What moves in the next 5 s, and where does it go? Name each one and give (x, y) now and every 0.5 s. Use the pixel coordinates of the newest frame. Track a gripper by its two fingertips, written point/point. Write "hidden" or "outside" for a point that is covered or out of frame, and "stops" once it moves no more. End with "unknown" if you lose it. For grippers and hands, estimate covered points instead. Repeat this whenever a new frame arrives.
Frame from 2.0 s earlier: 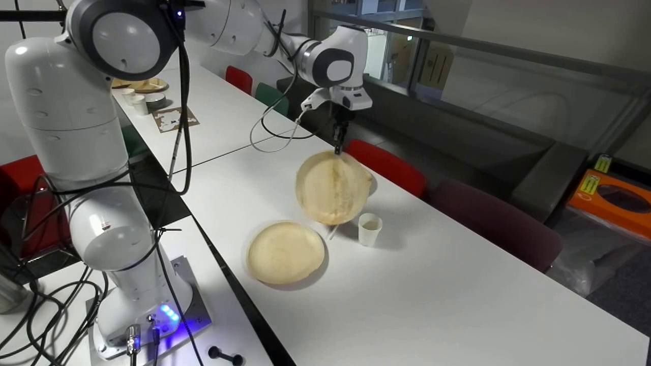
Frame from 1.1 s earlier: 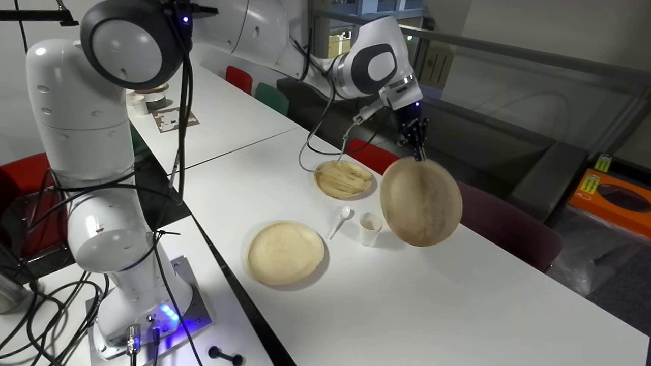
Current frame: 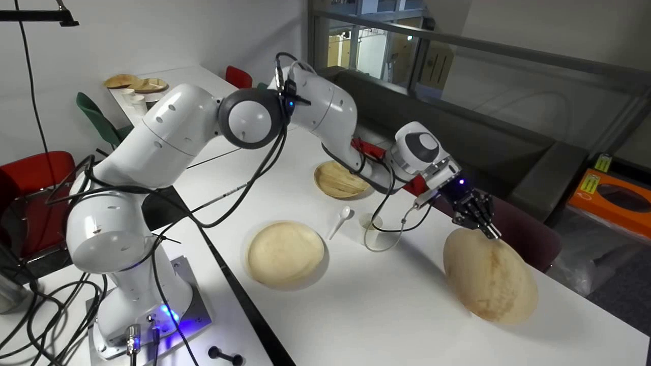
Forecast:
brown-streaked wooden plate: (490, 277) (473, 286) (455, 295) (441, 303) stops
gripper: (497, 237)/(498, 236) (486, 251)/(488, 250) (455, 250)/(467, 240) (413, 244)/(431, 229) (371, 265)/(391, 253) (369, 275)/(396, 268) (378, 278)/(407, 277) (389, 276)/(419, 276) (413, 288)/(448, 299) (426, 300)/(459, 318) (428, 303)/(459, 322)

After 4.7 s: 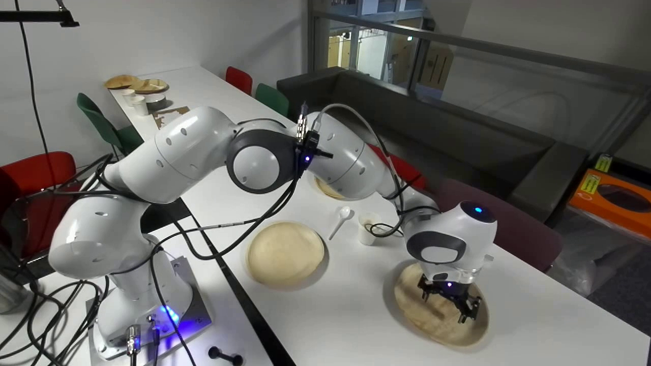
brown-streaked wooden plate: (441, 303) (441, 303) (443, 302) (445, 302) (446, 301) (447, 301) (449, 296) (451, 290) (453, 284) stops
gripper: (427, 302)/(459, 321) (429, 301)/(460, 321) (433, 296)/(463, 315) (440, 293)/(469, 313) (445, 287)/(474, 307) (443, 279)/(470, 298) (453, 276)/(478, 296) (456, 270)/(479, 291) (452, 255)/(474, 273) (451, 253)/(475, 271) (444, 278)/(472, 296)

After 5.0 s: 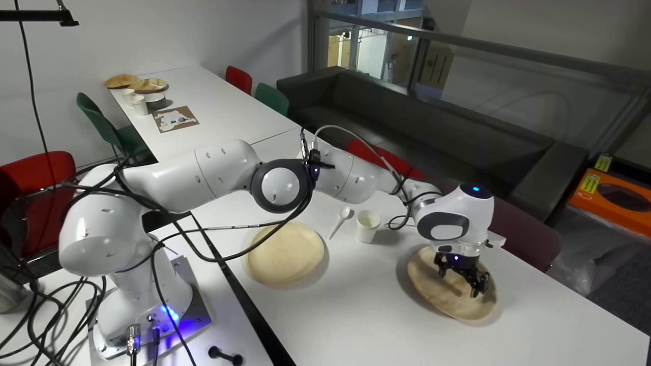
brown-streaked wooden plate: (453, 284) (452, 283) (452, 278) (452, 275) (453, 274) (455, 273) (449, 262) (447, 257) stops
gripper: (444, 278)/(472, 296) (445, 290)/(474, 307) (442, 287)/(470, 304) (450, 277)/(478, 295) (448, 272)/(474, 288) (449, 271)/(475, 288) (440, 258)/(465, 273) (442, 258)/(467, 274) (447, 258)/(473, 273) (458, 243)/(488, 255) (451, 254)/(483, 261)

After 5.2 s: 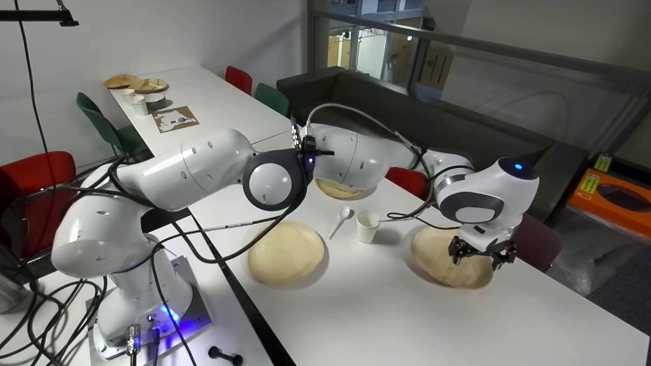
gripper: (458, 265)/(492, 269) (462, 279)/(495, 273) (433, 270)/(458, 260) (429, 272)/(452, 260) (435, 298)/(447, 275) (408, 309)/(412, 278) (345, 293)/(343, 263) (316, 275)/(312, 251) (317, 277)/(311, 255) (314, 279)/(308, 259) (312, 266)/(305, 250)

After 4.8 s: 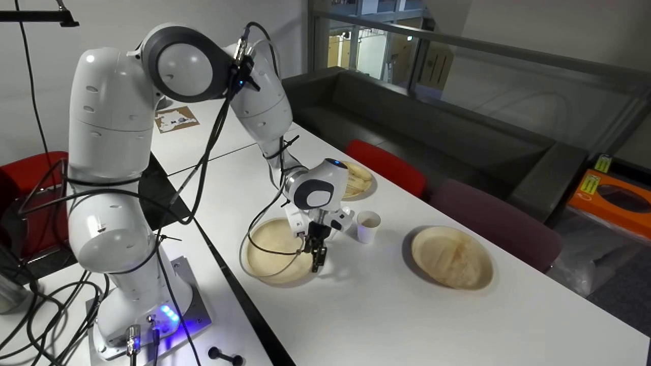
pale wooden plate: (284, 251) (278, 241) (271, 235) (266, 232) (261, 230) stops
gripper: (314, 271)/(307, 253) (308, 261)/(300, 246) (299, 255)/(291, 242) (295, 252)/(286, 241) (291, 248)/(281, 237) (289, 244)/(280, 233) (287, 231)/(277, 219) (294, 211)/(285, 197) (296, 202)/(295, 181) (288, 197)/(300, 175) (290, 204)/(307, 185)

